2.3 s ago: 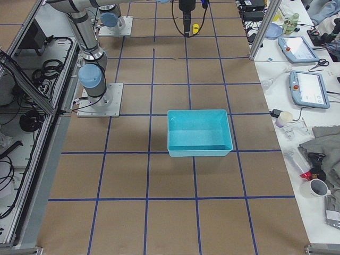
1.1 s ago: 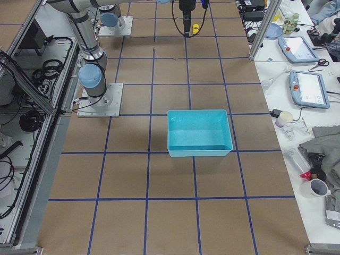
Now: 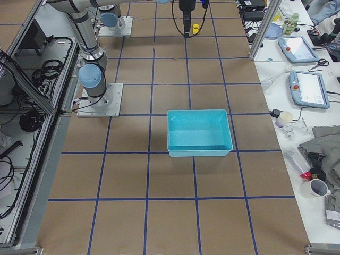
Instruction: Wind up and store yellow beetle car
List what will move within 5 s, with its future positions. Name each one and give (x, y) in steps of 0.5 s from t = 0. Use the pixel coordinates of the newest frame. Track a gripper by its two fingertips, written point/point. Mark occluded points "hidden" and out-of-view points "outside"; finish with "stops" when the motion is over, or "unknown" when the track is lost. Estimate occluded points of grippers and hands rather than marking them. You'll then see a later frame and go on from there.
robot's left gripper: outside outside outside outside outside/(189, 2) (185, 8)/(195, 12) (189, 19)/(200, 21) (190, 25)/(201, 27) (192, 28)/(201, 29) (195, 28)/(200, 29) (197, 31)/(202, 31)

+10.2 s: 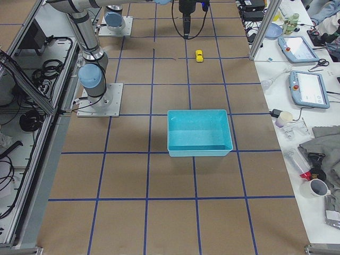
yellow beetle toy car: (199, 56) (201, 73) (202, 81) (202, 81) (202, 81) (202, 81) (202, 81) (202, 81) (202, 81) (204, 79) (206, 77)
robot's left gripper: (195, 6)/(204, 9) outside outside outside outside outside stops
robot's right gripper: (186, 29)/(186, 39) (187, 31)/(187, 42) (188, 38)/(189, 48) (188, 49)/(191, 60) (186, 61)/(196, 69) (188, 69)/(201, 72) (193, 74)/(206, 73) (195, 77)/(208, 75) (196, 78)/(209, 78) (198, 79)/(207, 79) (201, 79)/(207, 79)

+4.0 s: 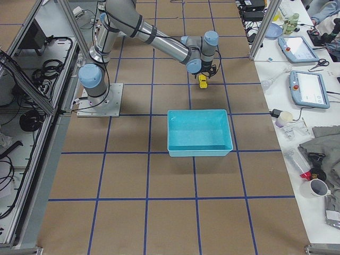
yellow beetle toy car: (202, 81) (204, 79) (206, 77) (208, 77) (210, 83) (210, 92) (204, 109) (198, 126) (195, 132) (192, 136) (191, 136)
robot's right gripper: (196, 78)/(209, 78) (198, 79)/(207, 79) (201, 79)/(207, 79) (206, 72)/(212, 71) (208, 74)/(215, 73) (207, 92)/(215, 92) (201, 110)/(209, 109) (194, 124)/(201, 123) (190, 133)/(197, 132) (188, 134)/(196, 133) (185, 131)/(201, 131)

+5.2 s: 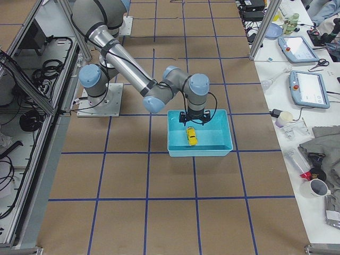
robot's right gripper: (185, 125)/(202, 125) (180, 103)/(199, 104) (171, 82)/(191, 84) (172, 65)/(191, 70) (175, 46)/(192, 52) (173, 28)/(188, 35) (174, 21)/(186, 28) (176, 19)/(185, 27) (177, 16)/(180, 26) (178, 16)/(179, 26) (184, 21)/(184, 31)

